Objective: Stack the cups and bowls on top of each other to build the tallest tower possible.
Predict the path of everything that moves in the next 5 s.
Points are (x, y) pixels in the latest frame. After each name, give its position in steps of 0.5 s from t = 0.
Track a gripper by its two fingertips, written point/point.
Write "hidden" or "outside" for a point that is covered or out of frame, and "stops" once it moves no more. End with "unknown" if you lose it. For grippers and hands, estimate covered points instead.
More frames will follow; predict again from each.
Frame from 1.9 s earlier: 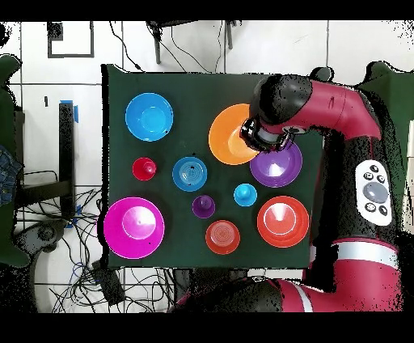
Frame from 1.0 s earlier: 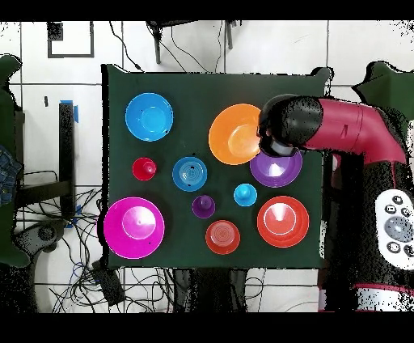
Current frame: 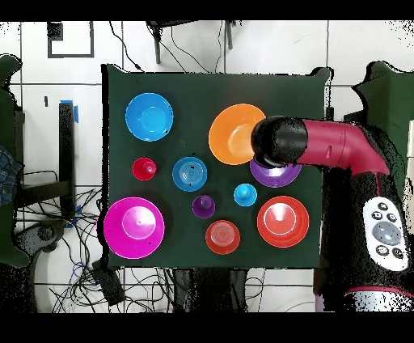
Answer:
gripper: (271, 137)/(285, 141) (267, 138)/(280, 142) (261, 137)/(274, 141) (257, 141)/(270, 144) (255, 142)/(268, 146) (256, 142)/(269, 146) (256, 143)/(269, 147) (259, 145)/(272, 149) (260, 146)/(273, 149) (260, 146)/(273, 149) (258, 149)/(271, 153)

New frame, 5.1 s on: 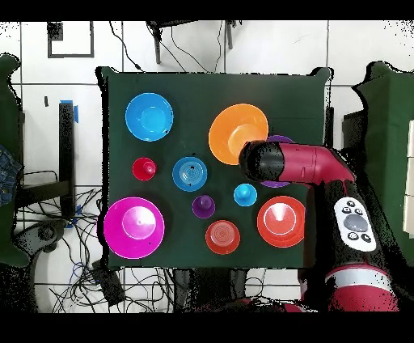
orange bowl: (239, 134) (239, 139) (239, 139) (239, 139) (239, 142) (244, 138) (251, 125) (260, 117) (276, 129) (297, 145) (288, 158)
gripper: (261, 151)/(267, 153) (264, 151)/(264, 151) (264, 151)/(264, 151) (263, 150)/(263, 150) (266, 153)/(266, 153) (274, 148)/(274, 148) (286, 119)/(286, 119) (294, 118)/(294, 118) (325, 131)/(325, 131) (334, 141)/(334, 141) (312, 146)/(312, 146)

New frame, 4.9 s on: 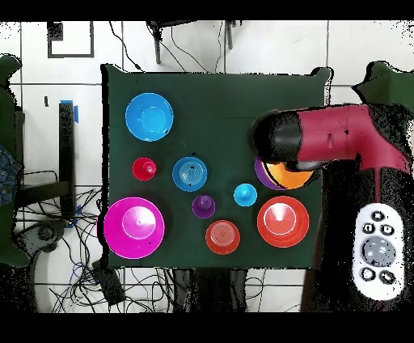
orange bowl: (289, 155) (284, 168) hidden (281, 192) (286, 183) (292, 168) (292, 156) (289, 146) (286, 141) (285, 145) (284, 153)
gripper: (319, 143)/(319, 143) (308, 155)/(308, 155) (301, 168)/(301, 168) (285, 175)/(285, 175) (283, 172)/(283, 172) (286, 156)/(286, 156) (279, 143)/(279, 143) (280, 137)/(280, 137) (281, 139)/(281, 139) (279, 145)/(279, 145) (278, 152)/(278, 152)

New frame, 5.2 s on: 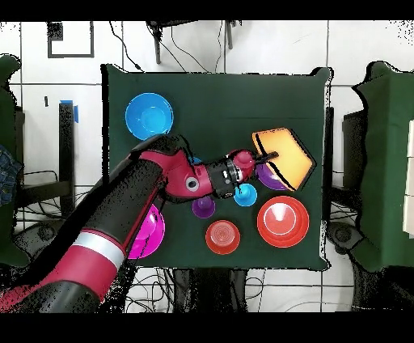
orange bowl: (284, 157) (283, 163) (281, 168) (278, 173) (276, 172) (275, 172) (279, 169) (286, 163) (280, 160) (264, 158) (261, 158)
gripper: (278, 156)/(278, 156) (278, 162)/(278, 162) (276, 167)/(276, 167) (274, 173)/(274, 173) (273, 178)/(273, 178) (269, 178)/(269, 178) (269, 178)/(269, 178) (262, 171)/(267, 170) (243, 161)/(252, 161) (232, 152)/(242, 154) (230, 147)/(240, 150)

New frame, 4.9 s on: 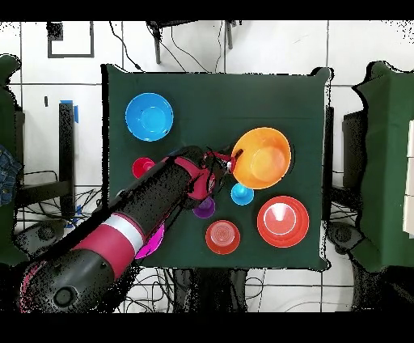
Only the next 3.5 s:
orange bowl: (261, 158) (259, 156) (255, 154) (252, 148) (244, 142) (238, 142) (243, 147) (244, 147)
purple bowl: hidden (263, 157) (261, 156) (261, 153) (263, 153) (284, 161) stops
gripper: (230, 147)/(240, 150) (230, 146)/(240, 151) (230, 144)/(241, 149) (229, 139)/(240, 143) (222, 136)/(232, 141) (212, 134)/(222, 139) (200, 122)/(210, 126) (200, 121)/(210, 126)

